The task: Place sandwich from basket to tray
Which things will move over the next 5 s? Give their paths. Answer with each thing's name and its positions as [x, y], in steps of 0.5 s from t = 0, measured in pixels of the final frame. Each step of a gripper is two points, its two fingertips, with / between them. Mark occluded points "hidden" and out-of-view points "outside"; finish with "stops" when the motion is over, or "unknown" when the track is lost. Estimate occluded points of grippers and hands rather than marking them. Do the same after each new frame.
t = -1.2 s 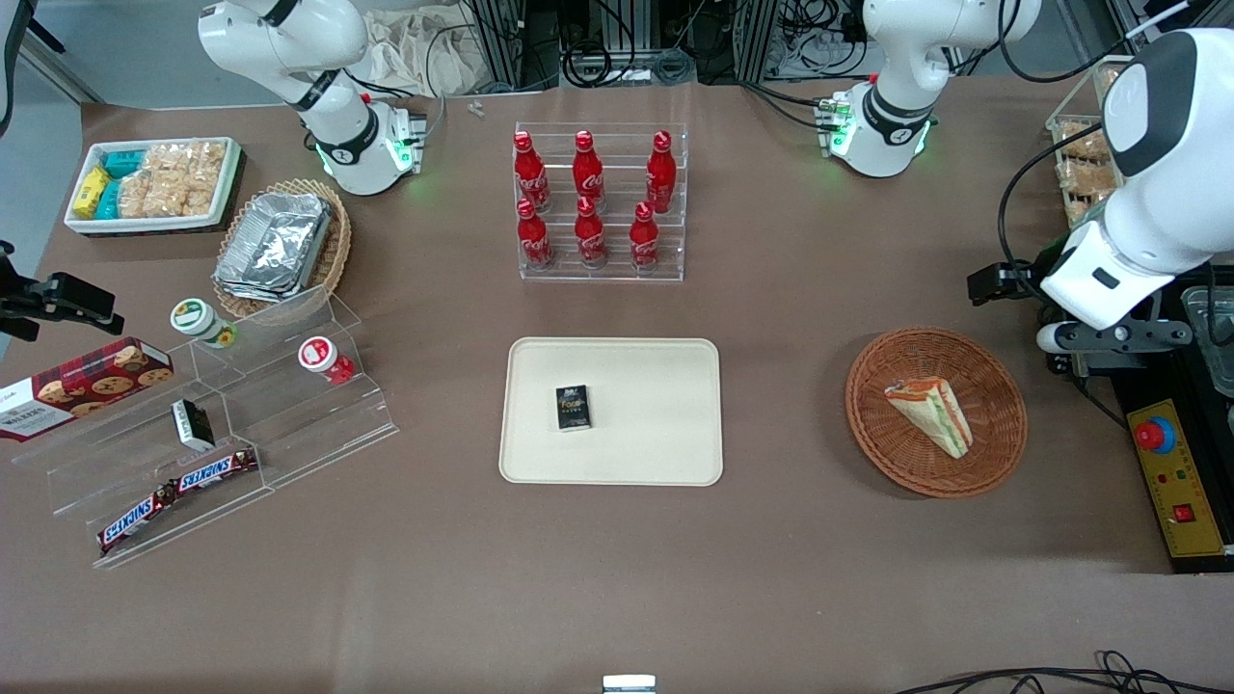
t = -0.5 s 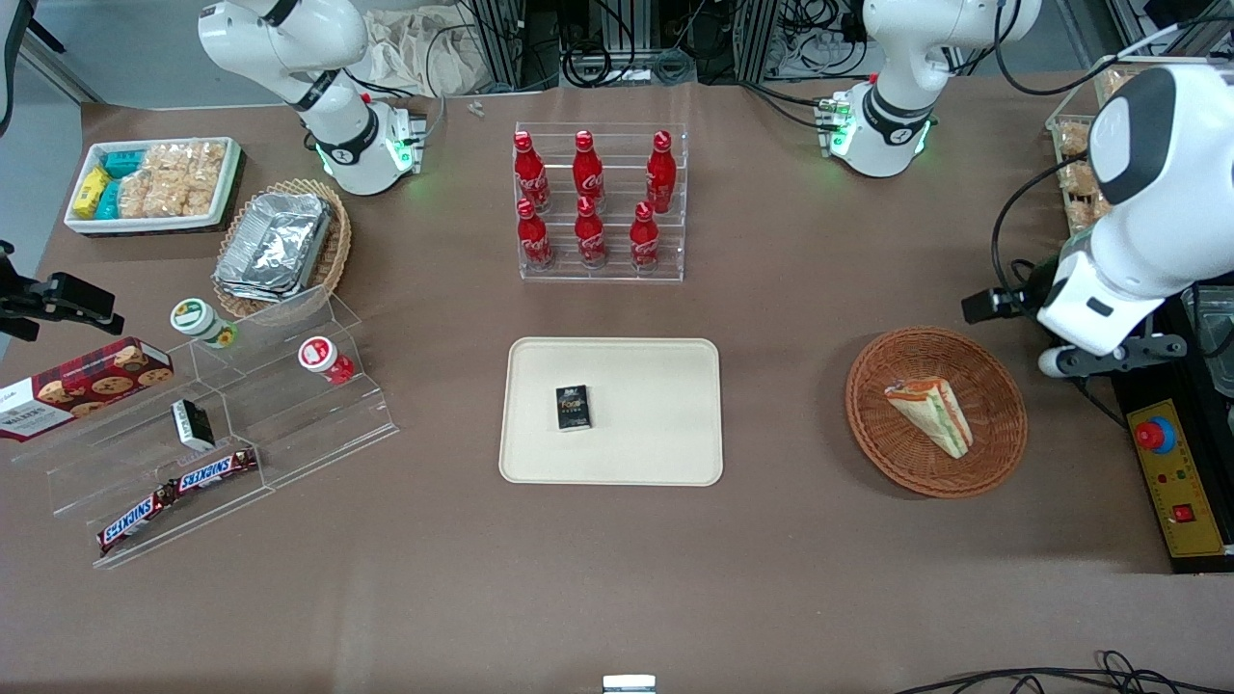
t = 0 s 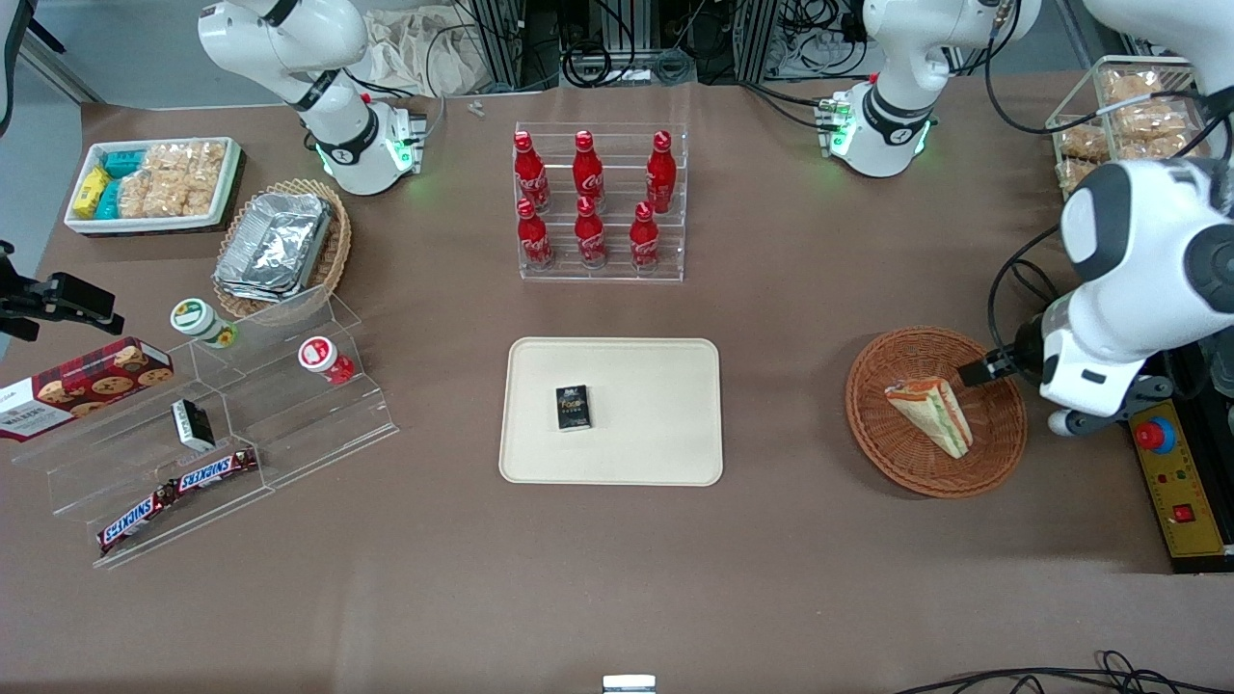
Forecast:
gripper: [972, 386]/[1028, 360] [941, 420]/[981, 382] [925, 424]/[962, 386] [923, 417]/[960, 380] [927, 424]/[963, 387] [937, 422]/[953, 405] [946, 412]/[952, 404] [961, 402]/[968, 395] [853, 389]/[862, 384] [723, 410]/[732, 407] [697, 422]/[706, 421]

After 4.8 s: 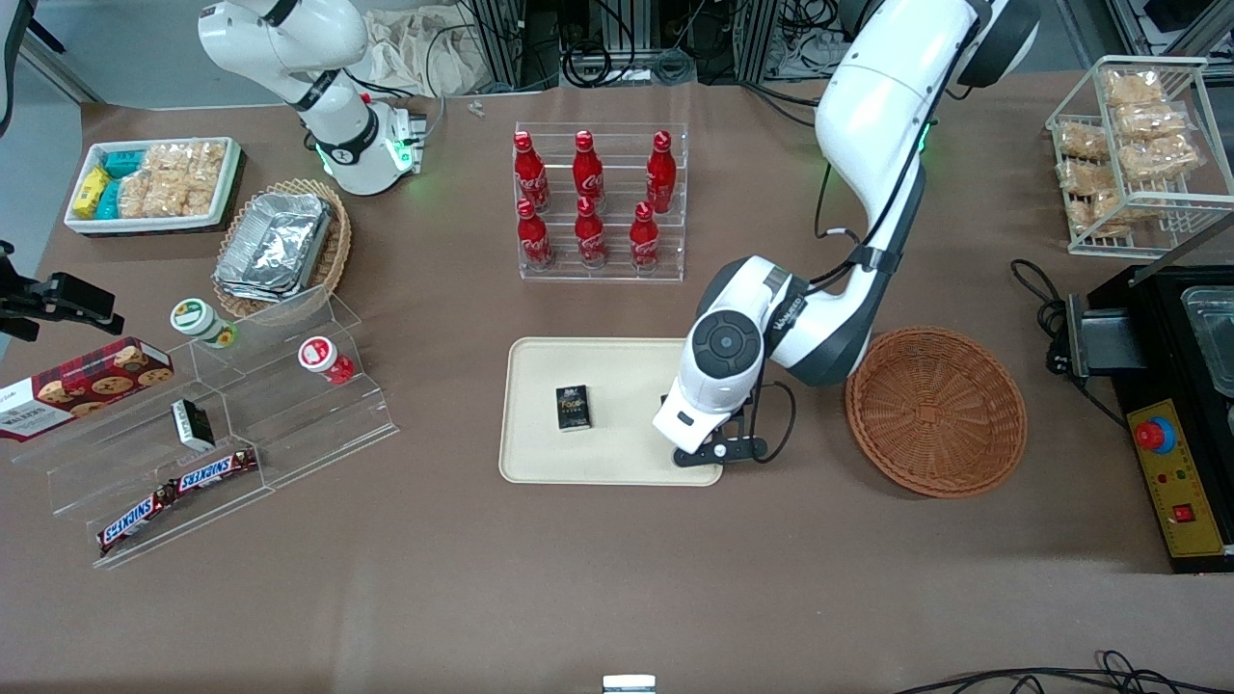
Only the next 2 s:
gripper: [702, 421]/[711, 419] [689, 419]/[700, 419] [674, 417]/[719, 419] [677, 405]/[732, 401] [823, 357]/[888, 345]

